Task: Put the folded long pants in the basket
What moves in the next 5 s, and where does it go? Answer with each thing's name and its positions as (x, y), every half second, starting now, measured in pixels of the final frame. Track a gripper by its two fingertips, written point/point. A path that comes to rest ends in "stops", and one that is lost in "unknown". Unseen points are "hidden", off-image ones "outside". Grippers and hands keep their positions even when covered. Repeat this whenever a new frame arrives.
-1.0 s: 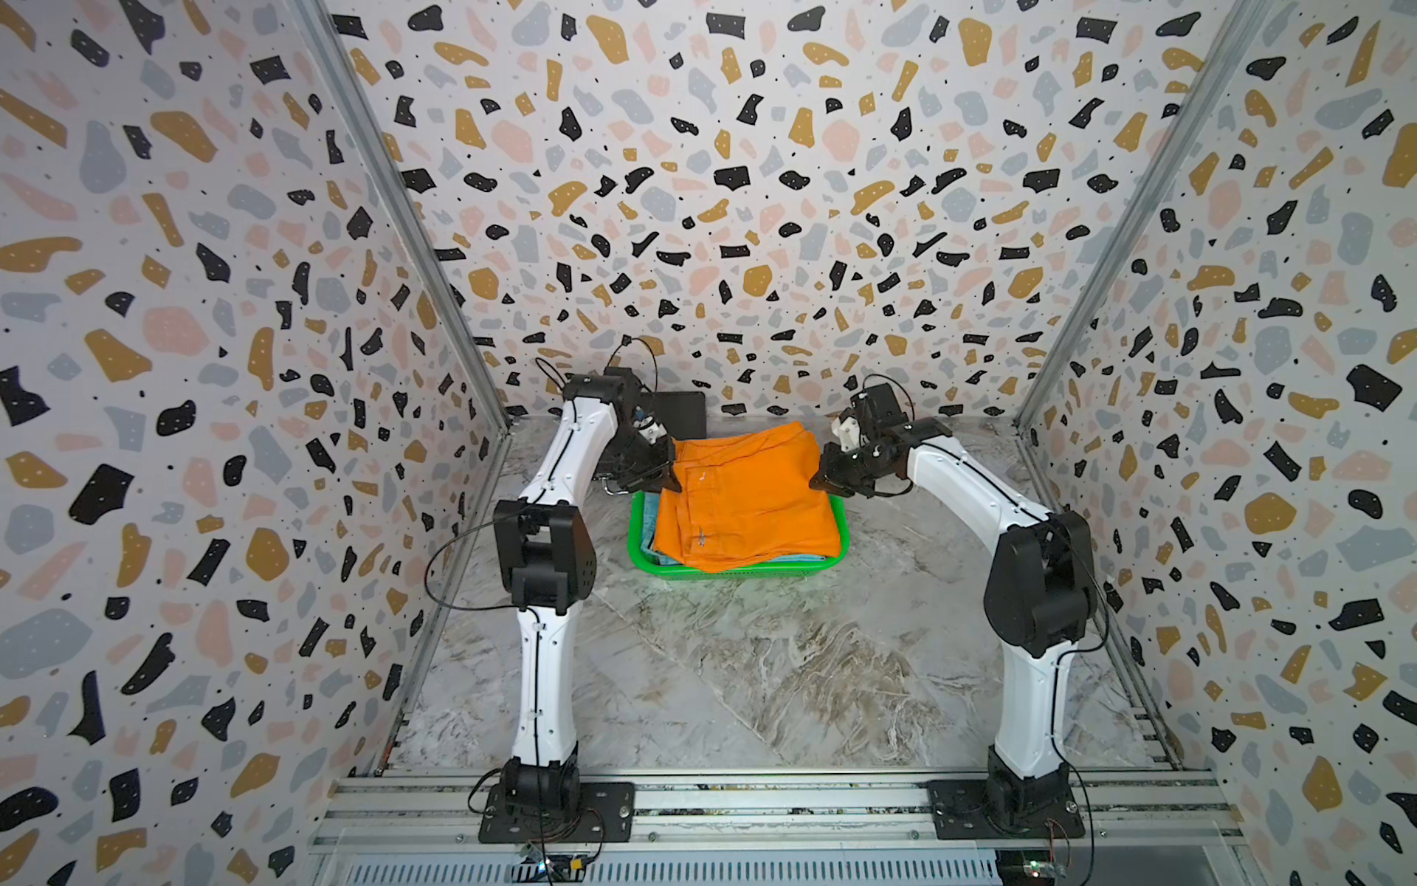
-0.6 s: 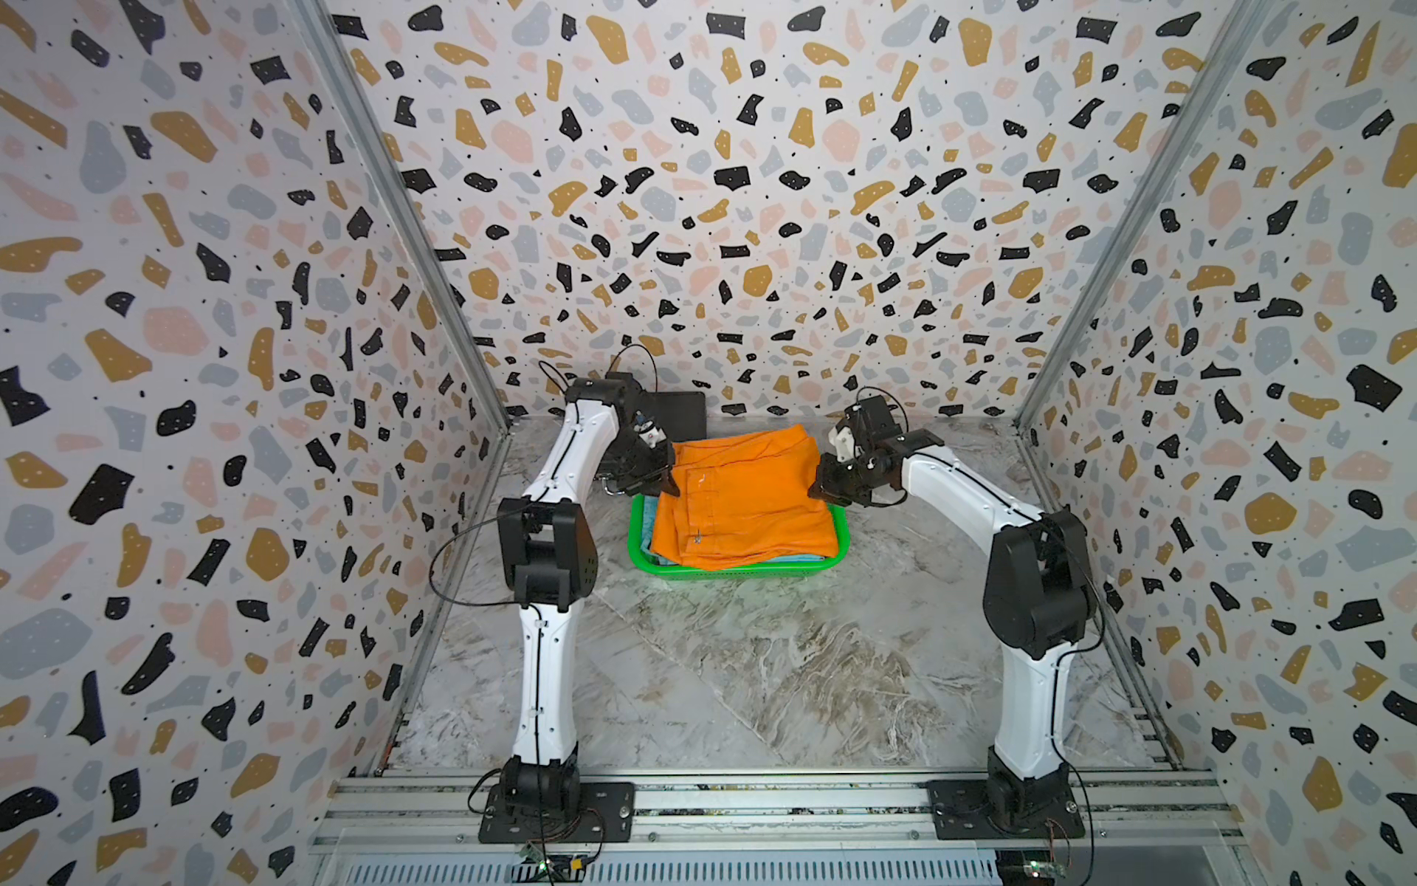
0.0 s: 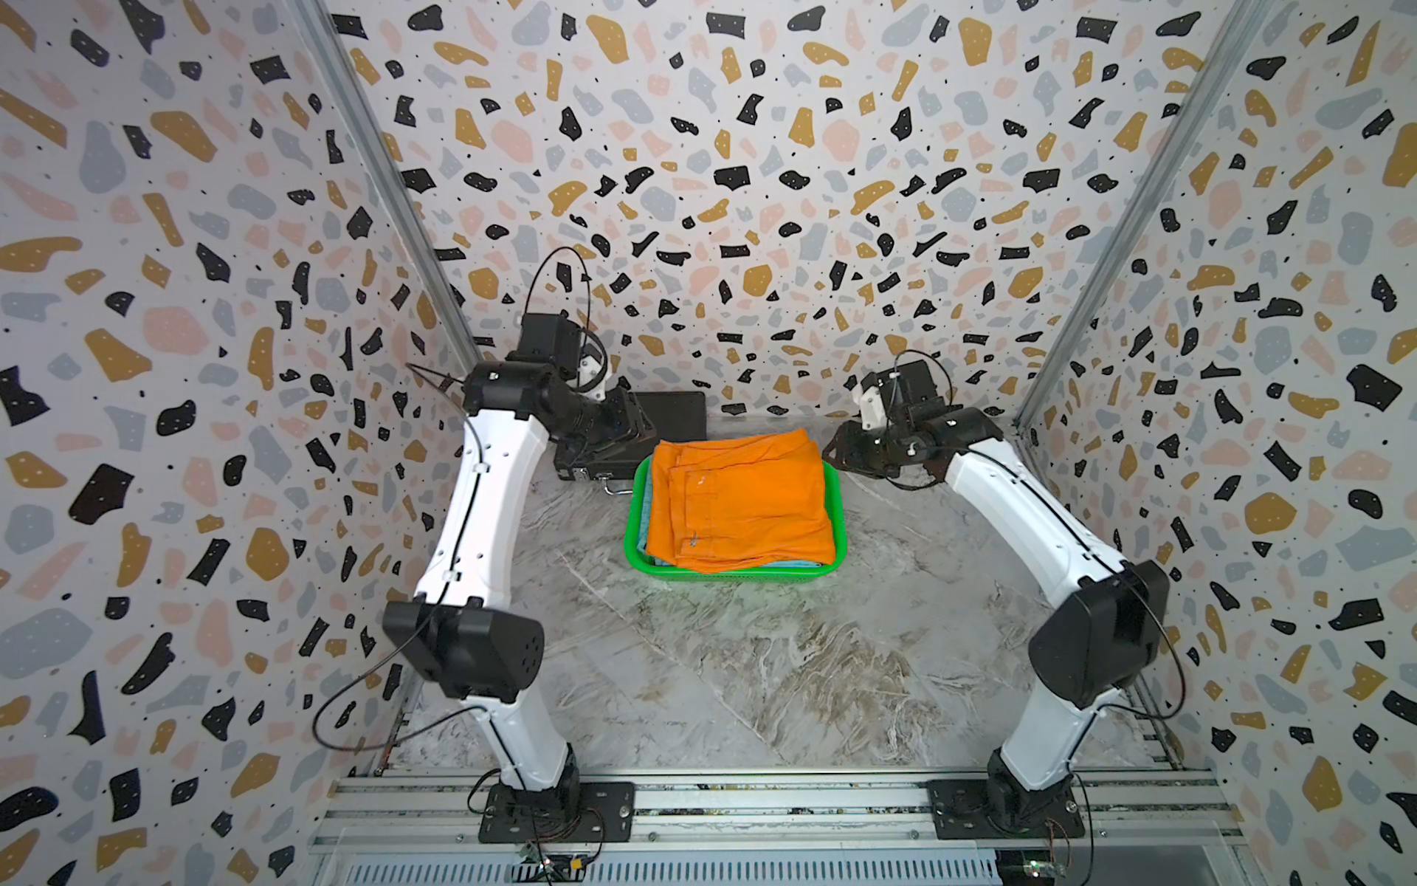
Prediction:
robot's left gripper: (629, 446)/(659, 432) (686, 542)/(708, 526) (677, 442)/(703, 423) (682, 476)/(704, 460) (640, 424)/(676, 407) (550, 562)/(609, 552) stops
robot's right gripper: (821, 456)/(839, 460) (789, 545)/(801, 548) (790, 448)/(809, 453) (784, 491)/(799, 492) (803, 447)/(839, 450) (890, 559)/(944, 544) (922, 530)/(981, 525) (958, 545)/(1016, 549) (933, 551)/(988, 550) stops

